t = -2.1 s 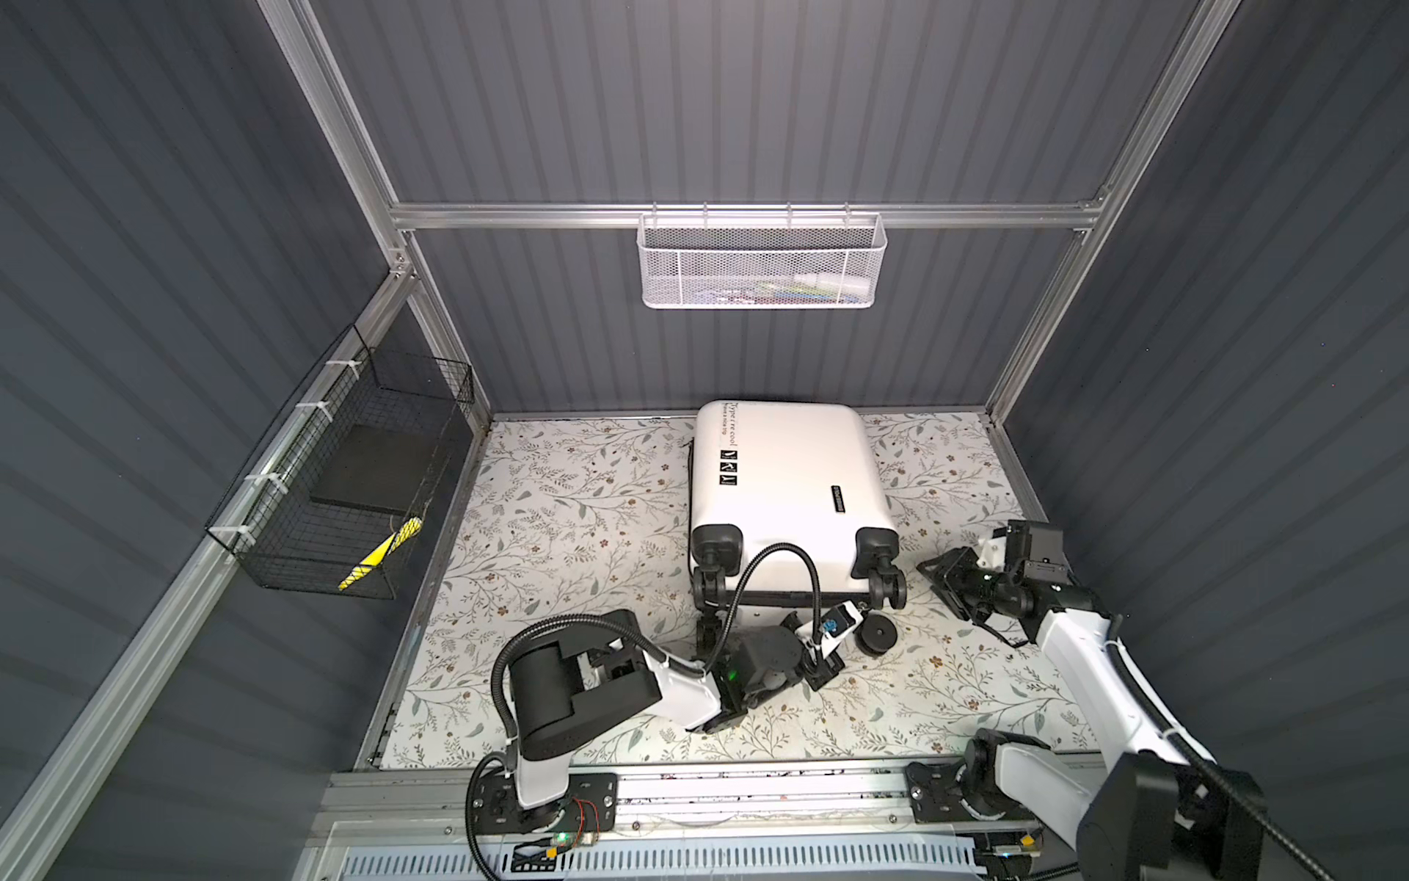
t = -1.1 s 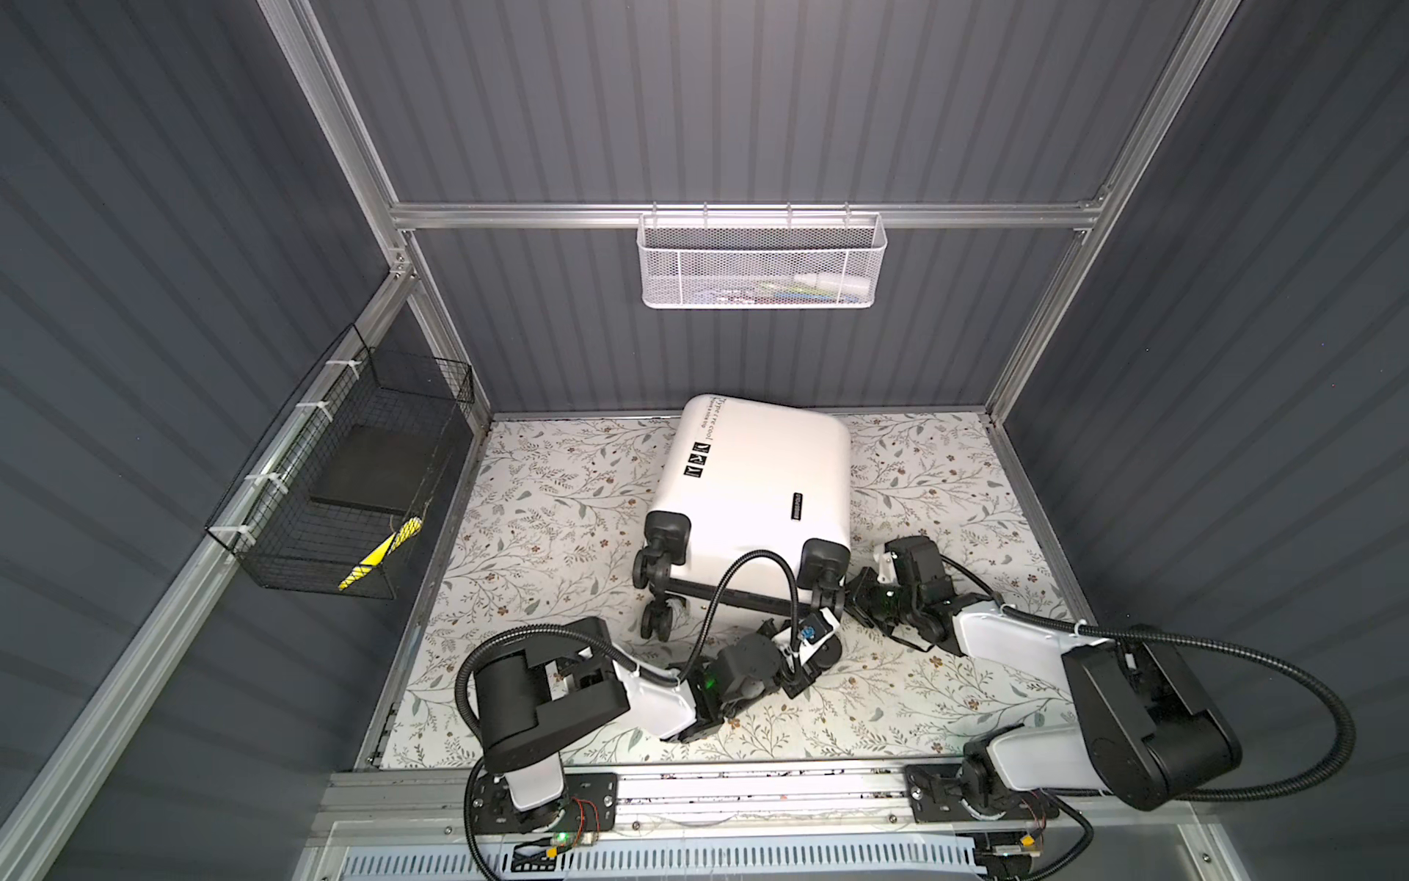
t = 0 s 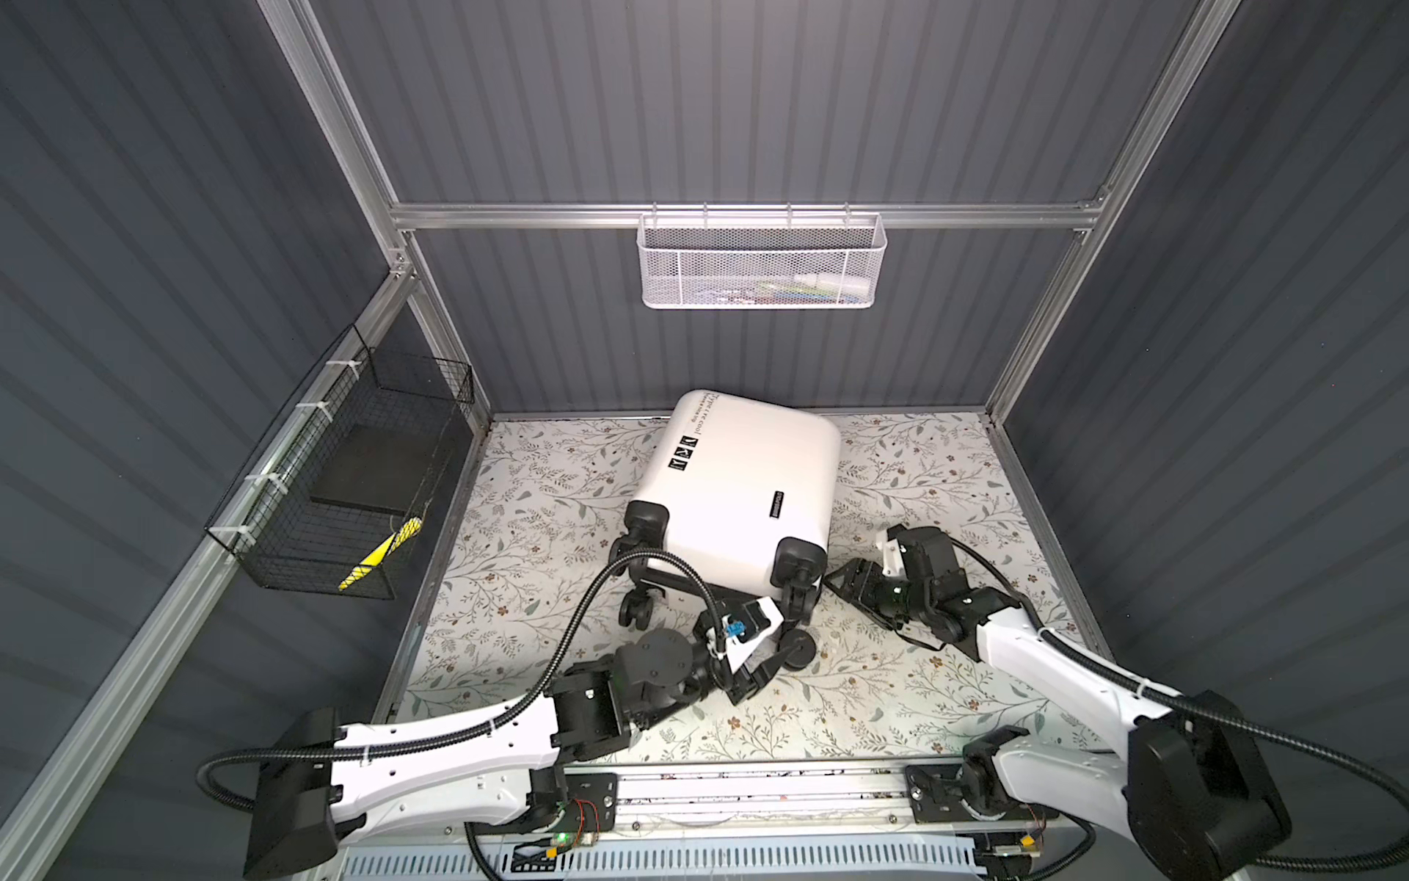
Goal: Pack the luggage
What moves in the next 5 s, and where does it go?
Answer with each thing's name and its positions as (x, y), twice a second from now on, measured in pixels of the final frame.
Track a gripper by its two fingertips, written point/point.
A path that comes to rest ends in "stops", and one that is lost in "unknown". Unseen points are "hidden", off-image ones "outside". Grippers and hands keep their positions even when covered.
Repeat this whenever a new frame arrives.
robot's left gripper: (772, 602)/(798, 642) (768, 581)/(806, 615) (772, 594)/(816, 623) (767, 593)/(817, 620) (775, 585)/(813, 604) stops
robot's right gripper: (825, 580)/(850, 599) (848, 573)/(885, 586) (849, 605)/(887, 615) (836, 610)/(872, 615) (829, 619)/(865, 621) (825, 625)/(861, 625) (817, 627)/(850, 624) (804, 622)/(830, 619) (797, 614)/(815, 614) (811, 620)/(812, 620) (802, 627)/(823, 624)

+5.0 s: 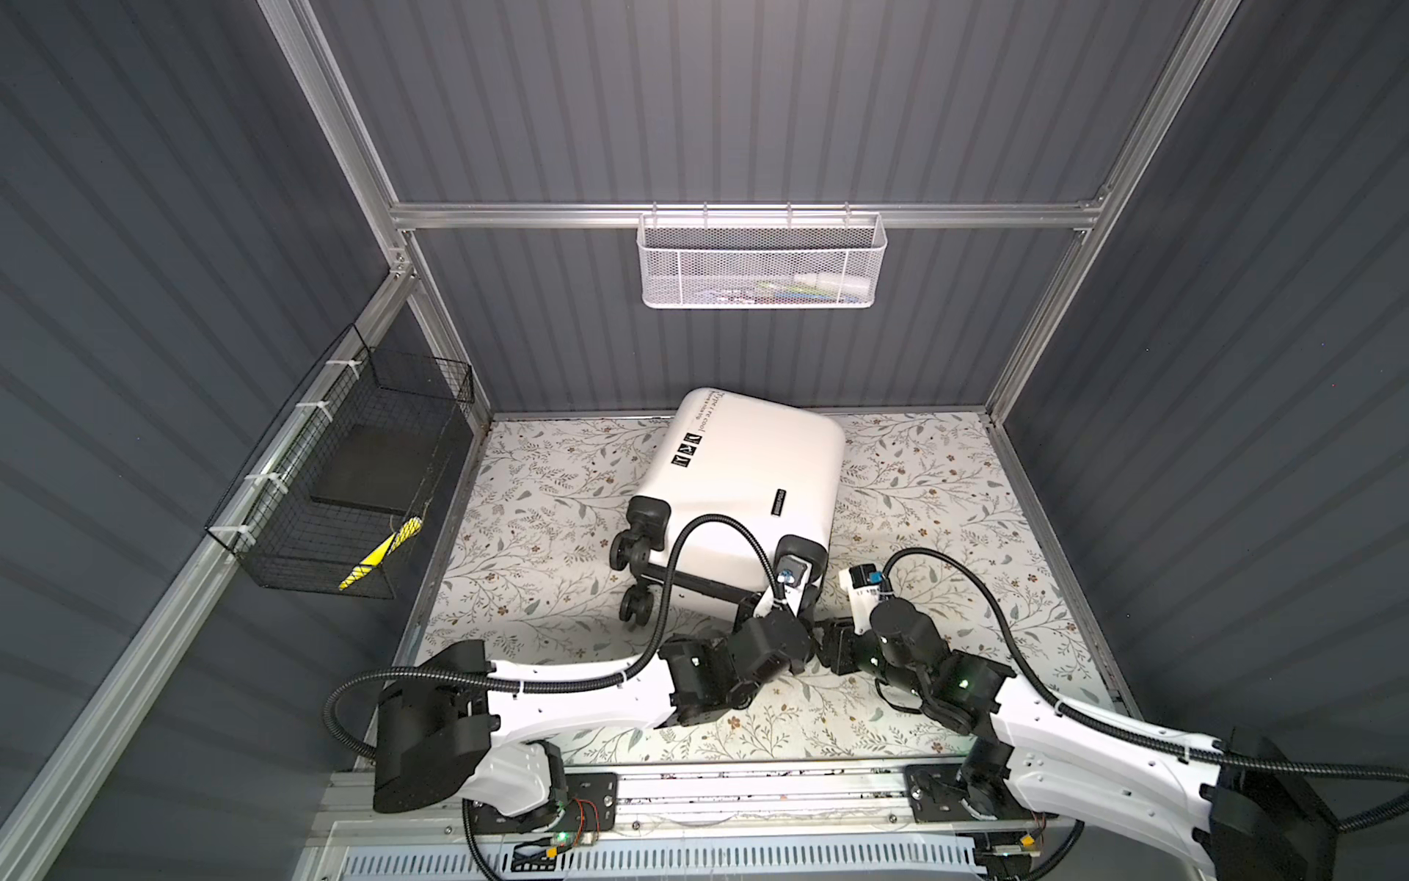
white hard-shell suitcase: (737, 500) (737, 500) (737, 500) (737, 500) (746, 499) (778, 496) (781, 492) stops
robot's left gripper: (788, 595)/(814, 608) (788, 595)/(814, 608) (788, 595)/(814, 608) (789, 595)/(814, 608) (792, 595)/(818, 609) (819, 594)/(845, 610) (813, 590)/(838, 605) (807, 574)/(832, 587) stops
robot's right gripper: (802, 627)/(823, 624) (792, 625)/(815, 620) (798, 621)/(807, 619) (807, 618)/(808, 618) (802, 627)/(829, 621) (809, 632)/(836, 626) (817, 621)/(842, 618) (831, 616)/(855, 616) (832, 618)/(852, 618) (821, 604)/(837, 603) (825, 601)/(828, 601)

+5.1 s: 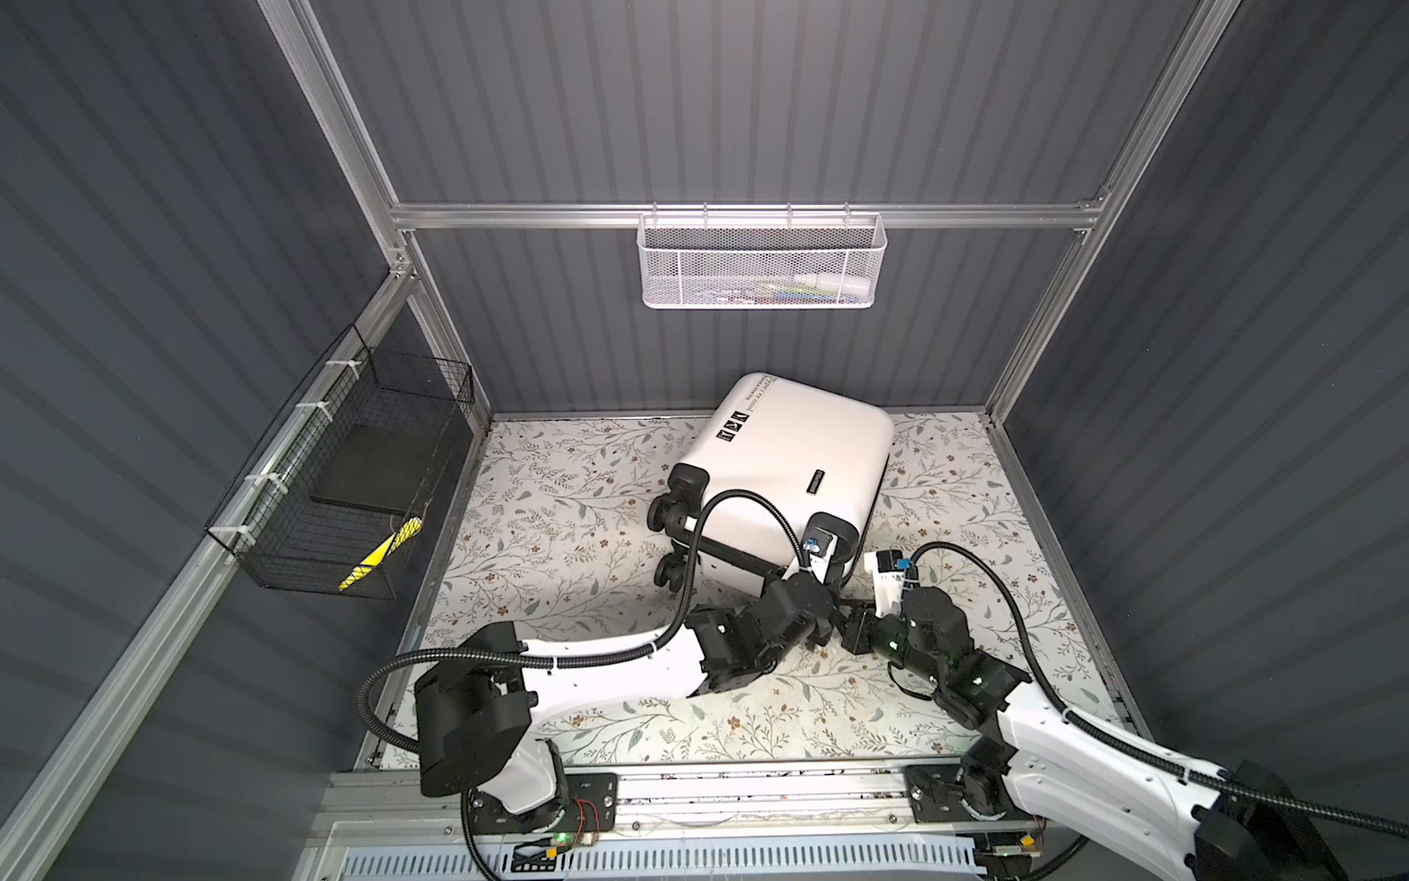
robot's right gripper: (825, 602)/(828, 602) (833, 601)/(833, 601) (859, 594)/(860, 594) (842, 603)/(856, 603) (829, 609)/(847, 606) (825, 595)/(839, 593) (830, 595)/(831, 595) (859, 588)/(860, 589) (830, 598)/(844, 596) (821, 597)/(838, 594) (820, 598)/(824, 597)

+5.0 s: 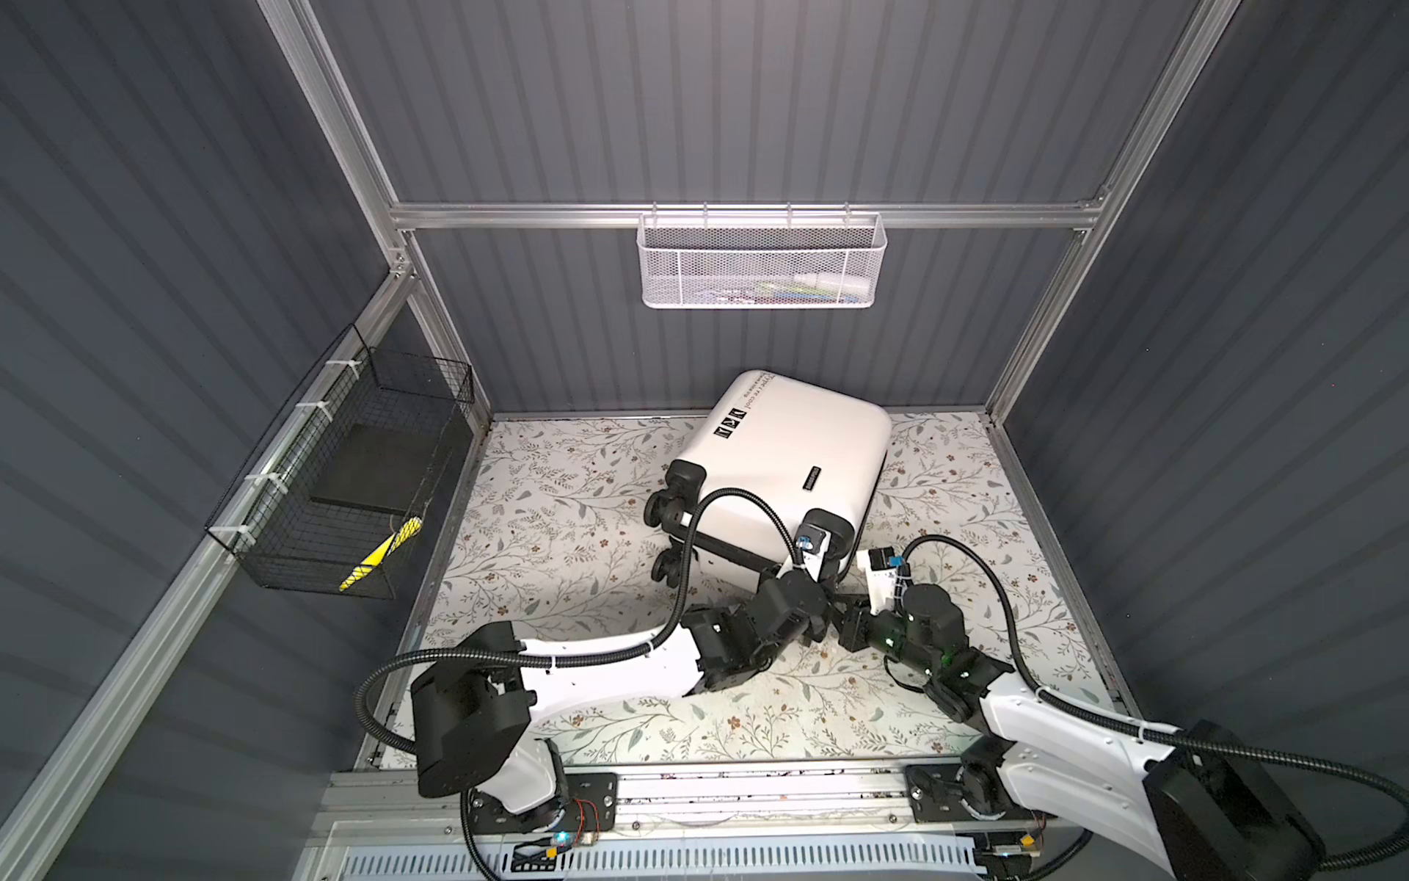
white hard-shell suitcase: (775, 480) (775, 480) (779, 484) (782, 495) (782, 504) (781, 511) (779, 513) (779, 513) (775, 510) (751, 496) (740, 499)
robot's left gripper: (810, 568)/(835, 580) (810, 568)/(835, 580) (812, 570)/(837, 582) (794, 590)/(818, 603) (761, 612)/(784, 626) (756, 612)/(779, 625) (715, 576)/(775, 598) (669, 524)/(726, 518) (676, 528)/(727, 517) (646, 480)/(698, 470) (655, 436)/(708, 432)
robot's right gripper: (820, 598)/(823, 598) (825, 597)/(825, 596) (847, 585)/(848, 585) (864, 562)/(865, 562) (913, 530)/(914, 531) (923, 501)/(925, 504) (942, 473)/(952, 492) (910, 435)/(921, 455) (884, 449)/(895, 465) (855, 509)/(867, 520) (849, 555)/(865, 565)

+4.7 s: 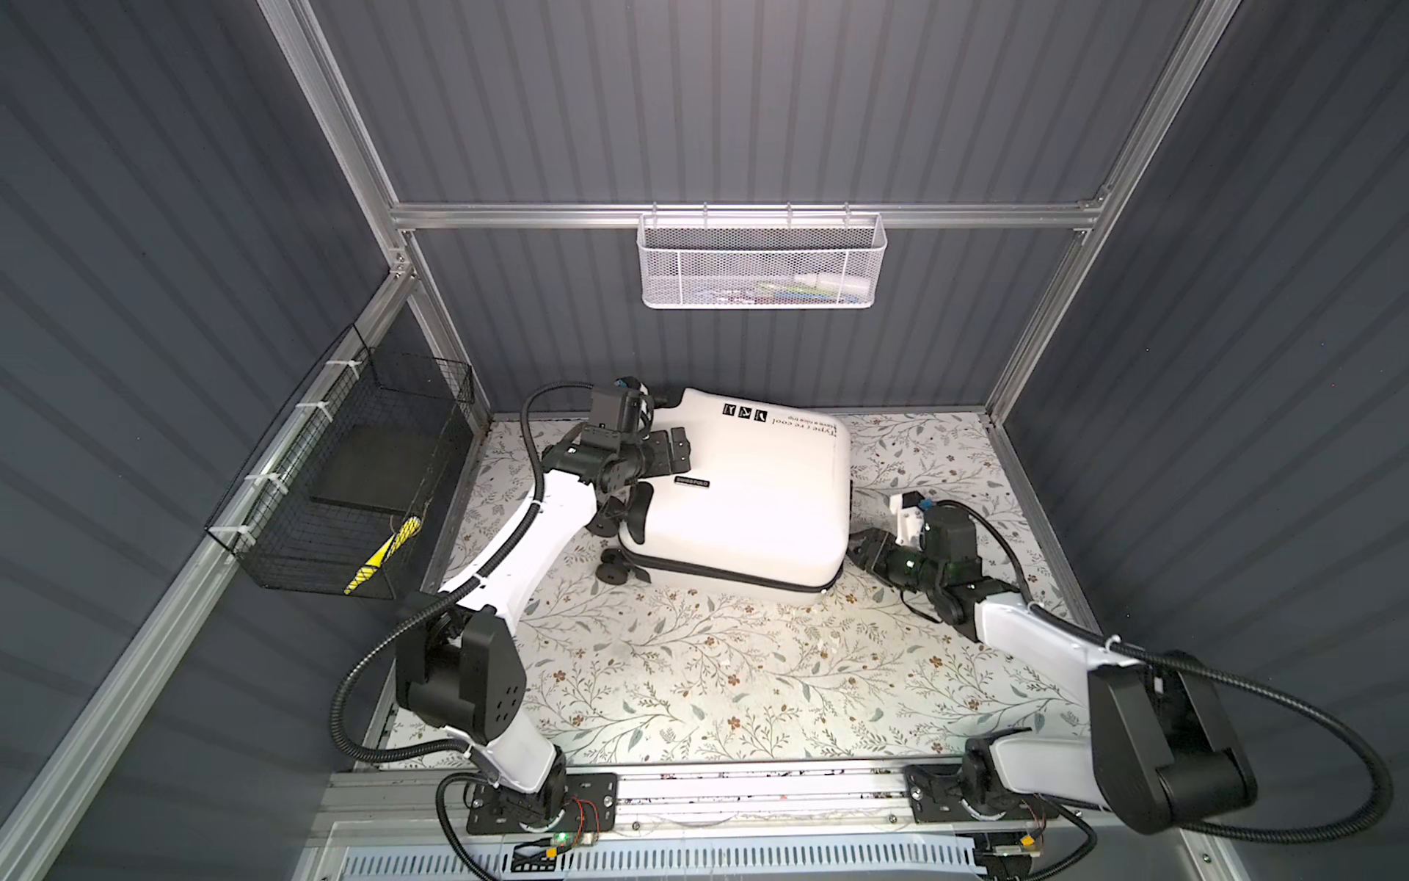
robot's left gripper: (640, 456)/(693, 449) (658, 429)/(713, 427) (642, 515)/(693, 505) (646, 548)/(693, 536) (654, 544)/(699, 532) (662, 523)/(708, 511) (664, 491)/(710, 483) (670, 469)/(718, 468) (638, 501)/(689, 505) (614, 568)/(664, 572) (623, 583)/(660, 587)
robot's right gripper: (837, 541)/(850, 551) (879, 506)/(895, 520) (884, 419)/(899, 440) (844, 409)/(856, 428) (821, 428)/(830, 442) (840, 450)/(846, 461) (844, 521)/(851, 533) (859, 533)/(879, 552) (860, 532)/(890, 549) (850, 534)/(886, 550) (841, 531)/(877, 546)

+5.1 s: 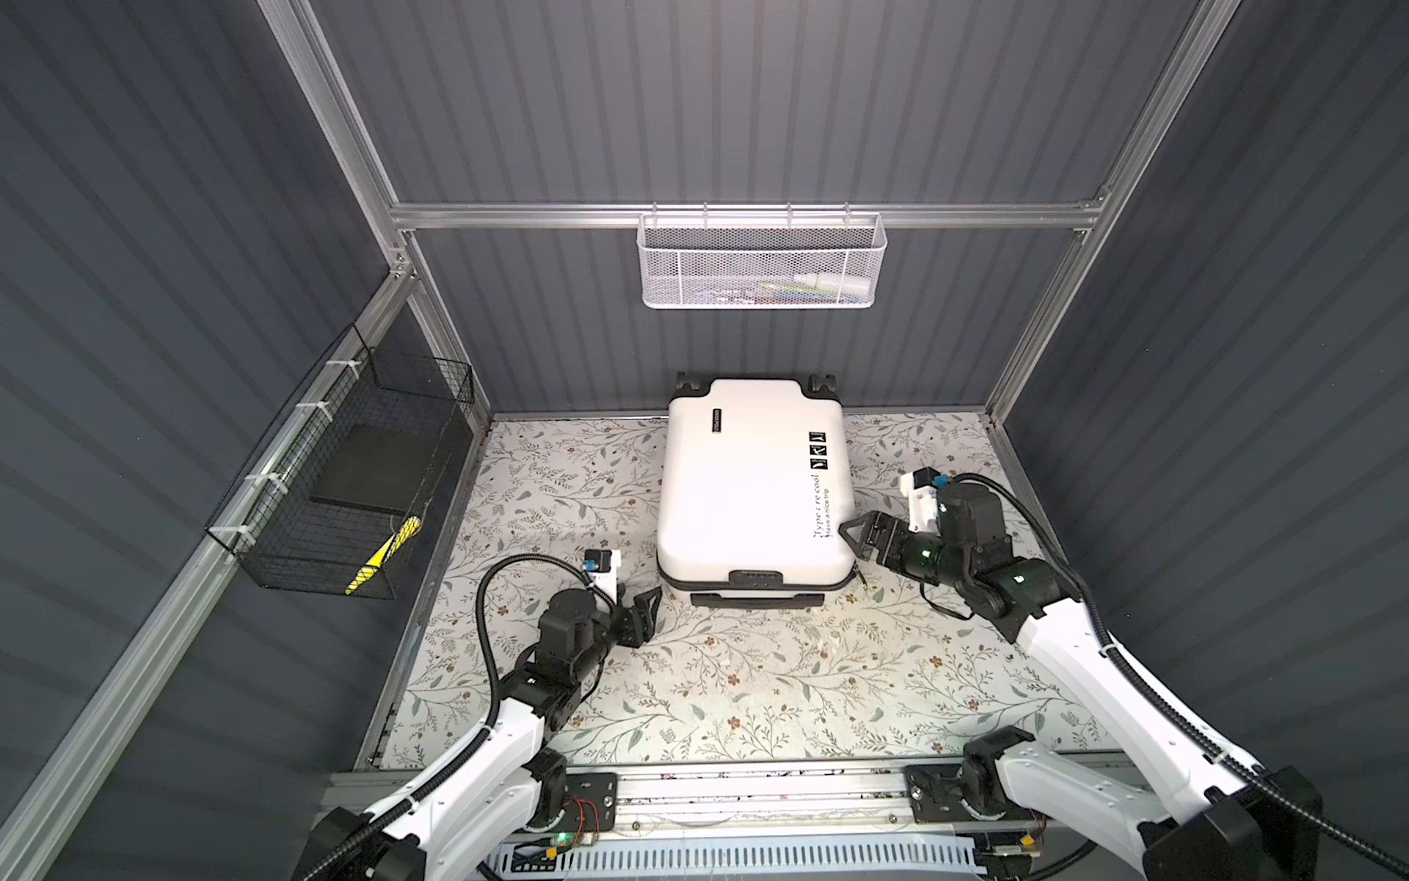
robot's left gripper: (626, 587)/(660, 591) (640, 588)/(661, 592) (651, 583)/(667, 589) (653, 581)/(666, 585) (653, 572)/(663, 575) (650, 571)/(663, 576) (642, 573)/(663, 579) (657, 580)/(666, 584) (659, 579)/(665, 581) (662, 579)/(663, 580) (655, 590)/(656, 590)

